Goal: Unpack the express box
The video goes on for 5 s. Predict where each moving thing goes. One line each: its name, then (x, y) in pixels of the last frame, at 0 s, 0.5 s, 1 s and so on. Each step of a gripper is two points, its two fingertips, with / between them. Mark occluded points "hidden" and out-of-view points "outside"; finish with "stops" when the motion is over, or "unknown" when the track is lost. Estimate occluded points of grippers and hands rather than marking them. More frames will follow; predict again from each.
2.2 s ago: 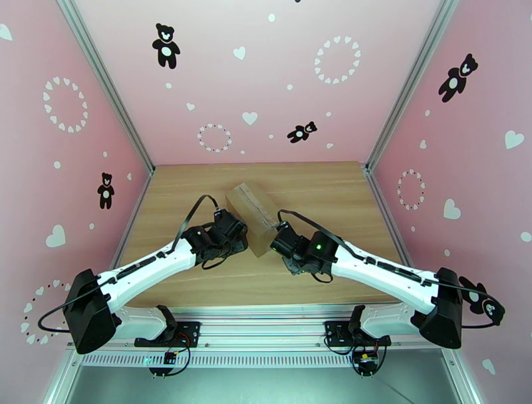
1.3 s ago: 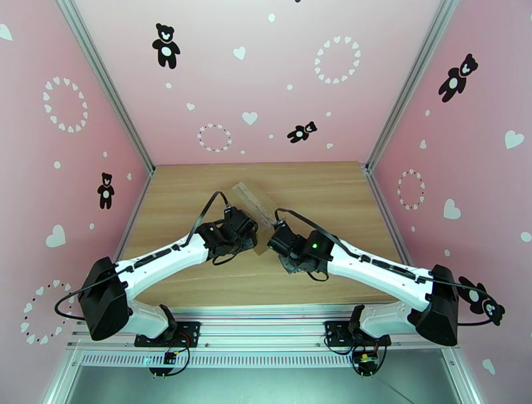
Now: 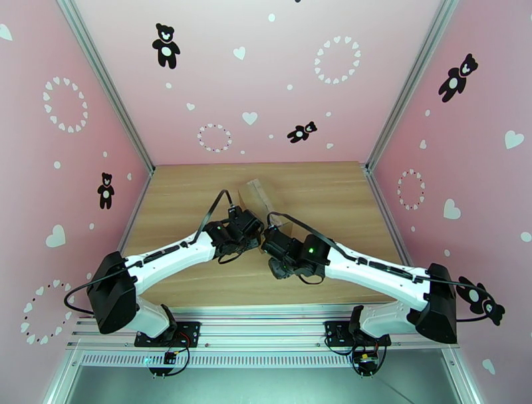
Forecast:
yellow and black utility knife: (268, 255) (268, 254) (268, 252) (268, 252) (281, 252) (290, 253) (300, 237) (289, 221) (284, 217) (282, 216) (280, 215)
left gripper: (258, 239)/(254, 242) (260, 225)/(255, 228) (262, 211)/(257, 214) (266, 205)/(261, 207) (267, 201)/(262, 203) (268, 198)/(263, 201) (262, 185)/(265, 192) (273, 197)/(276, 210) (277, 201)/(279, 213) (279, 201)/(281, 210) (281, 201)/(282, 208)
right gripper: (269, 262)/(274, 259) (268, 261)/(273, 258) (268, 260)/(273, 257) (268, 260)/(273, 257) (281, 261)/(286, 257) (291, 260)/(295, 256) (300, 245)/(305, 241) (290, 230)/(295, 226) (285, 226)/(290, 223) (283, 225)/(287, 221) (280, 224)/(285, 220)

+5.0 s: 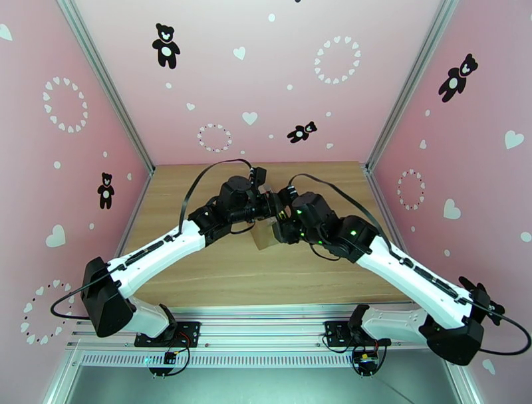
yellow and black utility knife: (280, 215) (274, 188) (267, 161) (261, 134) (266, 134) (271, 134) (276, 135) (276, 135) (277, 136) (277, 137) (280, 143)
left gripper: (281, 201)/(282, 208) (270, 172)/(272, 178) (259, 143)/(263, 149) (249, 114)/(254, 119) (255, 115)/(260, 120) (261, 116)/(266, 121) (268, 117)/(273, 122) (267, 119)/(272, 123) (266, 120)/(272, 125) (267, 123)/(273, 128) (272, 131)/(279, 137)
right gripper: (280, 224)/(285, 220) (281, 199)/(285, 192) (281, 175)/(286, 163) (282, 150)/(286, 135) (280, 148)/(284, 134) (279, 146)/(283, 134) (278, 144)/(281, 133) (278, 142)/(281, 133) (279, 140)/(282, 132) (280, 140)/(282, 133) (282, 146)/(285, 140)

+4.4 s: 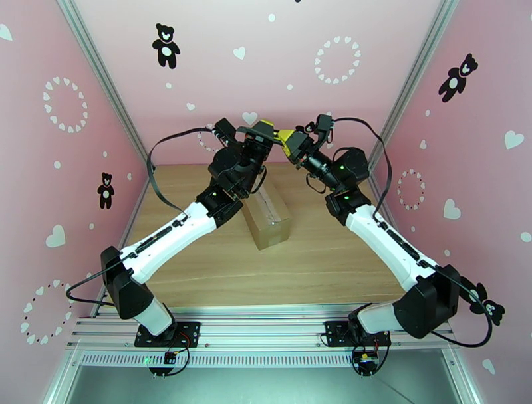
taped cardboard box: (264, 212) (264, 212) (264, 212) (264, 212) (264, 212) (268, 214) (273, 217) (275, 221) (277, 224) stops
yellow and black utility knife: (277, 136) (280, 142) (283, 148) (284, 148) (294, 159) (303, 176) (311, 193) (304, 196) (292, 194) (281, 192) (275, 188)
left gripper: (266, 121)/(272, 126) (271, 130)/(278, 136) (276, 138)/(284, 145) (267, 180)/(273, 189) (241, 178)/(246, 187) (245, 176)/(248, 183) (258, 176)/(260, 183) (258, 180)/(259, 187) (254, 185)/(255, 191) (251, 190)/(252, 196) (259, 191)/(258, 199)
right gripper: (279, 139)/(282, 132) (282, 145)/(285, 138) (284, 151)/(288, 145) (287, 151)/(290, 144) (294, 161)/(296, 155) (302, 178)/(304, 172) (310, 197)/(312, 190) (302, 199)/(304, 193) (290, 197)/(293, 192) (278, 195)/(281, 190) (272, 190)/(275, 185)

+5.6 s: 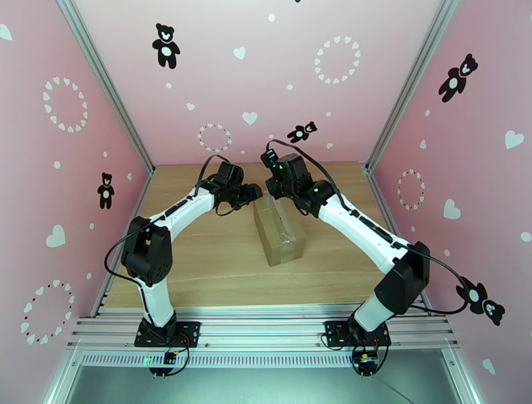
yellow and black utility knife: (273, 187) (273, 188) (274, 189) (275, 192) (276, 194) (278, 196) (280, 198) (282, 199) (284, 203) (285, 210) (287, 218)
right gripper: (270, 190)/(273, 185) (270, 190)/(273, 185) (272, 192)/(274, 187) (272, 194)/(275, 189) (274, 196)/(276, 191) (275, 198)/(278, 193) (277, 201)/(280, 196) (280, 203)/(283, 198) (281, 207)/(285, 202) (283, 214)/(286, 209) (285, 222)/(288, 217)

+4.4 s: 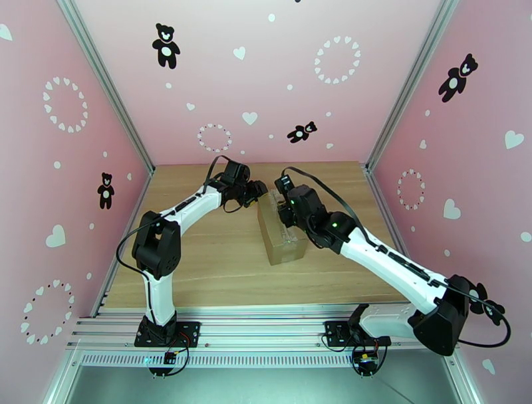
yellow and black utility knife: (285, 209) (287, 216) (288, 224) (289, 224) (289, 224) (289, 224) (290, 225) (290, 225) (288, 229) (288, 232) (290, 235)
right gripper: (283, 213)/(286, 208) (284, 220)/(288, 215) (286, 228)/(290, 223) (287, 228)/(291, 223) (287, 228)/(291, 223) (288, 228)/(292, 223) (288, 229)/(292, 224) (288, 229)/(293, 224) (287, 233)/(291, 228) (286, 236)/(290, 231) (288, 240)/(292, 235)

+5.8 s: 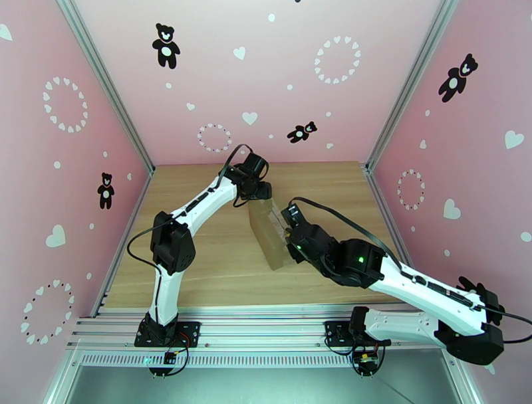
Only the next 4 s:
taped cardboard box: (276, 232) (276, 232) (275, 232) (275, 232) (274, 230) (274, 229) (273, 223) (277, 219) (278, 220)
yellow and black utility knife: (293, 240) (294, 243) (295, 245) (296, 249) (298, 250) (298, 251) (299, 256) (306, 254) (320, 237)
left gripper: (269, 195)/(263, 200) (269, 195)/(263, 200) (269, 195)/(263, 200) (269, 195)/(263, 200) (268, 193)/(263, 199) (267, 192)/(262, 198) (261, 190)/(256, 195) (259, 191)/(253, 195) (255, 190)/(249, 195)
right gripper: (292, 245)/(296, 240) (293, 248)/(297, 243) (294, 250)/(298, 245) (295, 254)/(299, 249) (298, 255)/(302, 250) (298, 256)/(302, 251) (300, 261)/(304, 256) (307, 259)/(311, 254) (322, 243)/(327, 238)

